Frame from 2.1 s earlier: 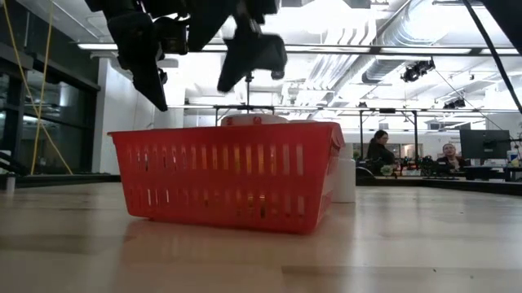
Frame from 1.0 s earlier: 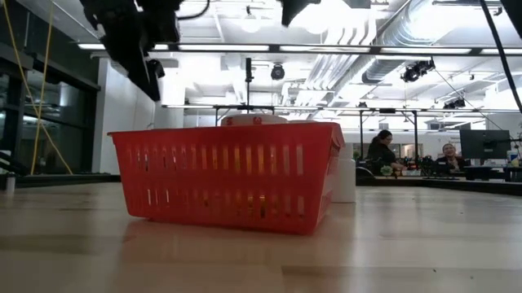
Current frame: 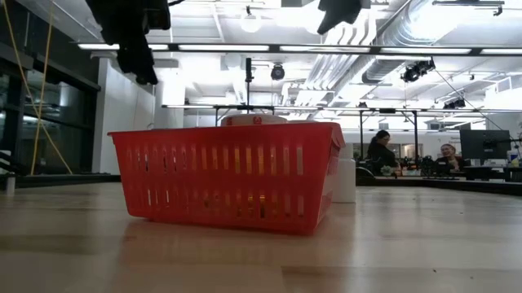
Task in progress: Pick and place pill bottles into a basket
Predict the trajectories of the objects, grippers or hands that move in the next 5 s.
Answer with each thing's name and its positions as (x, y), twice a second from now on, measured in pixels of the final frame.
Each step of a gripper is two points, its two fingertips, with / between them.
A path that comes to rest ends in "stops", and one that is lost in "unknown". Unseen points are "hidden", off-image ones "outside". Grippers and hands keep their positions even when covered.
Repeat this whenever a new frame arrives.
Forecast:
robot's left gripper: (156, 84)/(153, 65) (172, 78)/(173, 59) (171, 79)/(174, 61) (176, 83)/(179, 66) (179, 86)/(181, 67) (177, 86)/(179, 68) (176, 87)/(177, 69) (176, 87)/(176, 68) stops
robot's right gripper: (320, 12)/(319, 33) (338, 75)/(338, 94) (346, 94)/(347, 114) (316, 114)/(322, 135) (295, 119)/(302, 141) (285, 134)/(293, 155) (277, 130)/(288, 152) (266, 117)/(277, 140) (269, 129)/(281, 151) (260, 131)/(274, 157) (257, 154)/(273, 178)

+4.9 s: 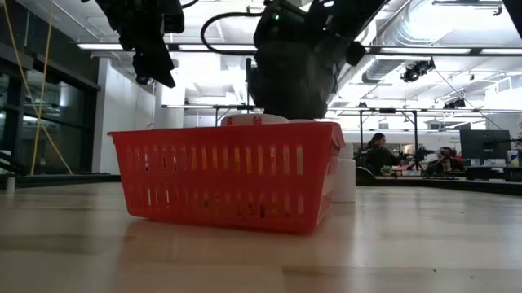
amber pill bottle with plain white cap: hidden hidden hidden (256, 119) (236, 63) (218, 33) (198, 56) (200, 88) (208, 123) (219, 138) (226, 150)
amber pill bottle with red-printed cap: (254, 167) (254, 167) (254, 167) (254, 167) (254, 167) (254, 167) (254, 167) (265, 167) (278, 167) (294, 166) (304, 166)
robot's left gripper: (174, 87)/(173, 69) (172, 88)/(171, 70) (172, 88)/(171, 70) (172, 88)/(171, 70) (174, 87)/(170, 70) (182, 80)/(178, 61) (187, 75)/(186, 53) (188, 75)/(187, 51) (188, 75)/(187, 52) (185, 77)/(183, 55) (185, 77)/(183, 54)
robot's right gripper: (258, 149)/(274, 174) (256, 156)/(271, 177) (256, 156)/(267, 173) (242, 100)/(250, 116) (221, 39)/(234, 65) outside/(221, 33) (170, 16)/(196, 61) (178, 42)/(203, 80) (180, 96)/(208, 129) (211, 117)/(238, 147) (200, 102)/(233, 145)

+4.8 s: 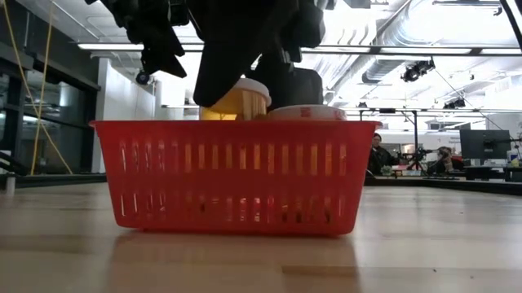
red plastic basket: (236, 177) (236, 177) (236, 177) (236, 177) (235, 177) (233, 177) (233, 177) (246, 177) (253, 177) stops
amber pill bottle with plain white cap: (228, 140) (223, 165) (223, 165) (223, 165) (222, 166) (222, 165) (225, 164) (237, 166) (243, 166) stops
robot's right gripper: (203, 106)/(233, 144) (210, 102)/(242, 147) (195, 77)/(225, 115) (187, 85)/(217, 120) (184, 112)/(216, 142) (195, 131)/(223, 154) (219, 138)/(242, 157) (247, 135)/(266, 150) (253, 132)/(273, 148) stops

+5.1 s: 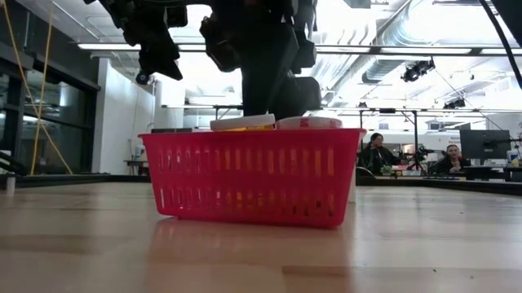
white pill bottle: (340, 173) (340, 173) (340, 173) (340, 173) (340, 173) (340, 173) (340, 173) hidden hidden hidden (272, 68)
robot's left gripper: (181, 80)/(178, 58) (181, 79)/(178, 58) (182, 79)/(178, 58) (179, 81)/(171, 63) (178, 82)/(169, 64) (178, 82)/(169, 63) (173, 83)/(163, 64) stops
robot's right gripper: (252, 127)/(272, 148) (244, 93)/(262, 118) (231, 65)/(248, 85) (288, 83)/(299, 93) (311, 134)/(323, 138) (330, 152)/(343, 152) (329, 158)/(343, 159) (326, 168)/(341, 169) (329, 168)/(338, 169) (327, 160)/(335, 161) (289, 93)/(299, 101)

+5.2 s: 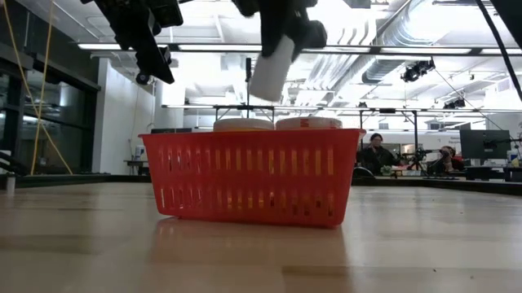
white pill bottle: (272, 68) (252, 50) (240, 55) (234, 96) (232, 142) (230, 170) stops
robot's left gripper: (172, 83)/(162, 64) (179, 79)/(170, 60) (182, 78)/(174, 58) (182, 78)/(174, 58) (182, 77)/(174, 58) (181, 78)/(173, 58) (181, 78)/(172, 58) (178, 80)/(169, 60) (176, 76)/(173, 56) (176, 86)/(174, 68) (152, 72)/(150, 50)
robot's right gripper: (270, 60)/(282, 73) (248, 39)/(262, 57) (237, 41)/(252, 58) (231, 88)/(248, 101) (229, 123)/(247, 135) (217, 116)/(244, 134) (222, 113)/(246, 130) (257, 97)/(271, 110) (274, 66)/(281, 76) (289, 65)/(294, 73) (287, 56)/(291, 66)

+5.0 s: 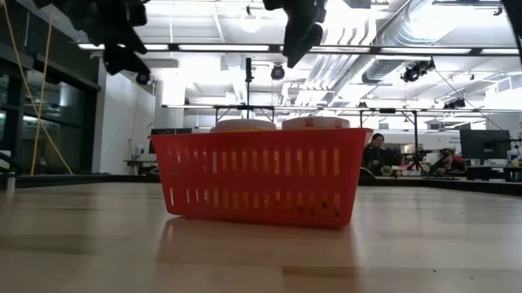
robot's left gripper: (152, 72)/(150, 50) (141, 72)/(139, 49) (140, 73)/(139, 50) (140, 73)/(139, 50) (139, 73)/(138, 50) (137, 75)/(134, 52) (137, 74)/(133, 52) (131, 78)/(125, 55) (131, 77)/(125, 55) (131, 77)/(125, 55) (134, 75)/(129, 52)
robot's right gripper: (287, 56)/(291, 66) (271, 106)/(280, 116) (262, 126)/(274, 137) (253, 139)/(271, 152) (245, 136)/(265, 150) (237, 143)/(258, 158) (223, 139)/(247, 155) (228, 163)/(254, 173) (237, 168)/(259, 175) (241, 169)/(256, 174) (243, 169)/(256, 174)

